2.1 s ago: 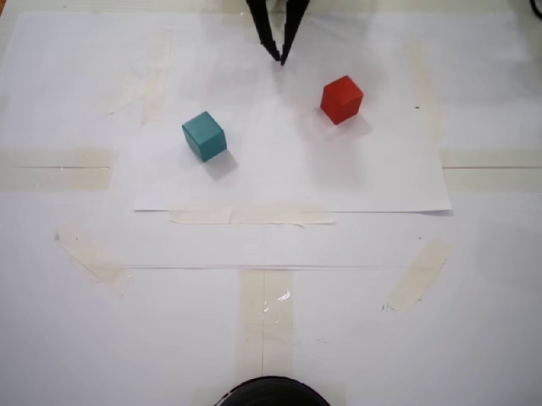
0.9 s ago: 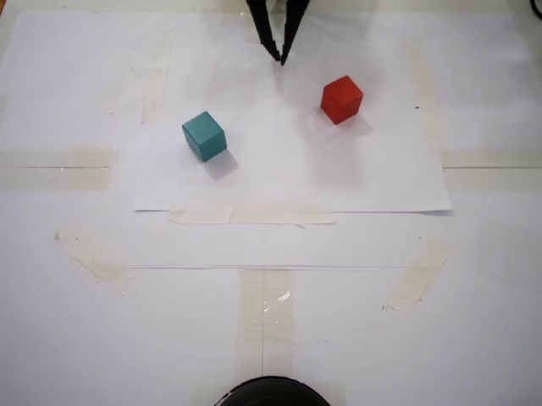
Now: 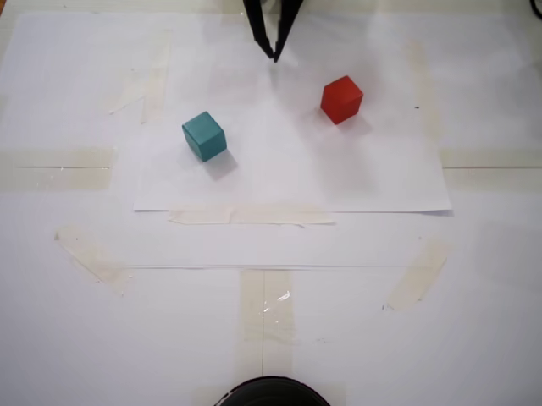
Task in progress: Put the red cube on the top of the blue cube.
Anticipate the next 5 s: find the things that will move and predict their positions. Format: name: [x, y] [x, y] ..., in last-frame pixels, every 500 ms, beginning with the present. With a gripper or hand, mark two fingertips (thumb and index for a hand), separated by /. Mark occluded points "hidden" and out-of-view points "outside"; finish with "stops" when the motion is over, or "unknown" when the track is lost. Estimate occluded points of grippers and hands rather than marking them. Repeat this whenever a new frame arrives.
red cube: [341, 100] [341, 100] [341, 100] [341, 100] [341, 100] [341, 100] [341, 100] [341, 100] [343, 99] [350, 96] [336, 83]
black robot gripper: [271, 58]/[275, 62] outside [341, 0]/[348, 4] [359, 17]/[367, 18] [348, 56]/[367, 49] [331, 84]/[367, 67] [322, 102]/[365, 80] [316, 117]/[363, 91] [323, 117]/[364, 93] [333, 113]/[362, 91] [319, 101]/[349, 78]

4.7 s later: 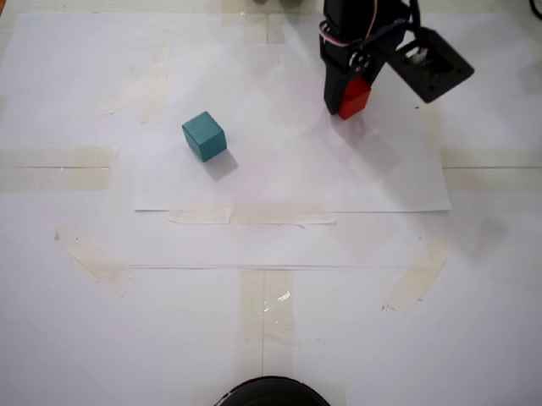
red cube: [350, 96] [326, 75] [280, 62] [224, 65] [205, 76] [196, 88] [195, 99] [195, 106] [196, 113] [199, 120] [198, 120]
black robot gripper: [333, 113]/[362, 91] [310, 92]/[341, 69] [263, 82]/[296, 56] [207, 86]/[242, 61] [188, 97]/[224, 72] [180, 109]/[215, 85] [179, 119]/[213, 96] [179, 125]/[213, 103] [180, 131]/[214, 109] [184, 140]/[218, 116] [173, 144]/[217, 116]

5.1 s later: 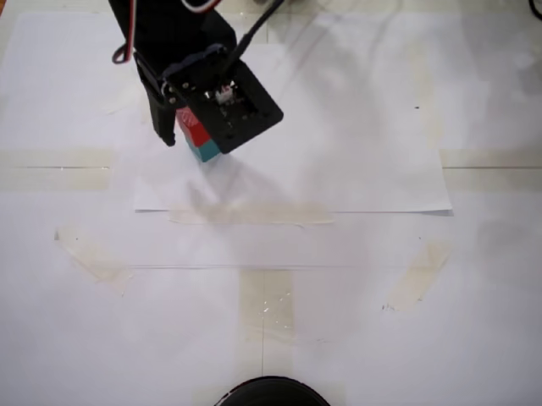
red cube: [197, 120] [197, 120] [197, 120] [197, 120] [197, 120] [197, 120] [197, 120] [186, 132] [198, 146] stops
blue cube: [204, 136] [204, 136] [204, 136] [204, 136] [204, 136] [204, 136] [204, 136] [204, 136] [232, 129] [311, 97] [345, 96]
black robot gripper: [170, 145]/[217, 116] [161, 144]/[228, 116] [146, 112]/[235, 82] [219, 41]/[271, 28] [297, 18]/[303, 23] [289, 28]/[294, 33] [288, 28]/[294, 33] [292, 32]/[297, 37] [292, 41]/[297, 46] [296, 39]/[301, 43] [288, 47]/[293, 52]
human hand: outside outside outside outside outside outside outside [196, 113]/[174, 122] [236, 107]/[250, 134] [303, 83]/[328, 111] [241, 60]/[259, 92]

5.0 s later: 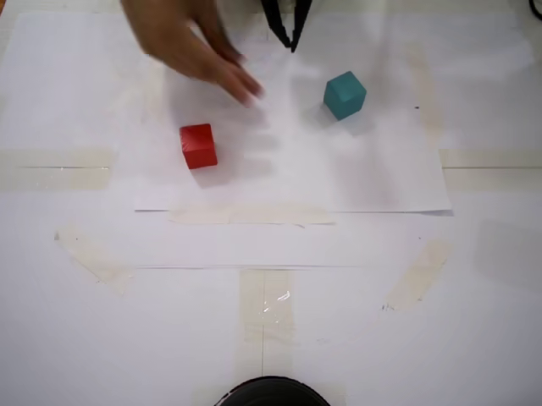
red cube: [198, 146] [198, 146] [198, 146] [198, 146] [198, 146] [198, 146] [198, 146] [199, 146] [202, 146] [205, 145] [209, 144]
black robot gripper: [288, 47]/[293, 52] [287, 53]/[292, 57] [279, 35]/[284, 40] [239, 31]/[246, 37] [216, 63]/[223, 67] [193, 92]/[224, 89] [170, 127]/[229, 120] [160, 144]/[220, 136] [170, 151]/[222, 142] [180, 157]/[224, 147] [190, 158]/[228, 150]

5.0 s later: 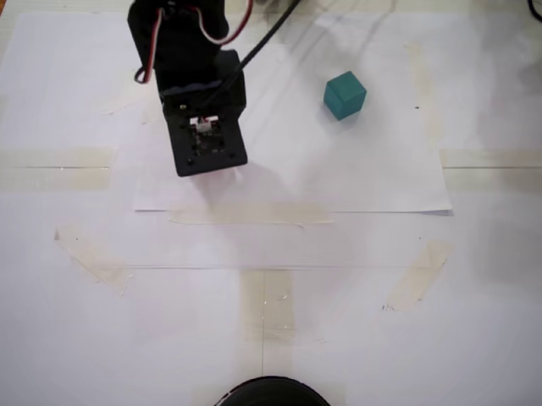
red cube: [209, 144] [237, 99] [313, 39] [349, 26] [360, 38] [356, 56] [353, 66] [352, 72] [349, 77] stops
black robot gripper: [190, 158]/[228, 150] [215, 110]/[257, 102] [290, 56]/[330, 35] [325, 44]/[364, 17] [338, 55]/[375, 26] [335, 72]/[371, 45] [332, 81]/[368, 55] [331, 87]/[367, 62] [324, 93]/[364, 69] [301, 90]/[365, 67] [313, 73]/[389, 54]

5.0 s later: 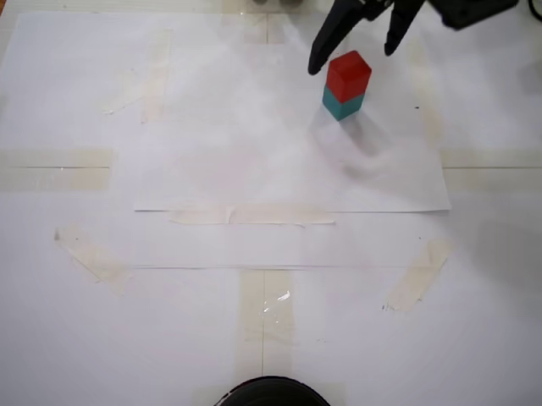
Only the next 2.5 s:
black robot gripper: [313, 73]/[389, 54] [302, 38]/[344, 30] [291, 3]/[299, 6] [291, 56]/[296, 60] [294, 62]/[299, 67] [295, 65]/[300, 69]

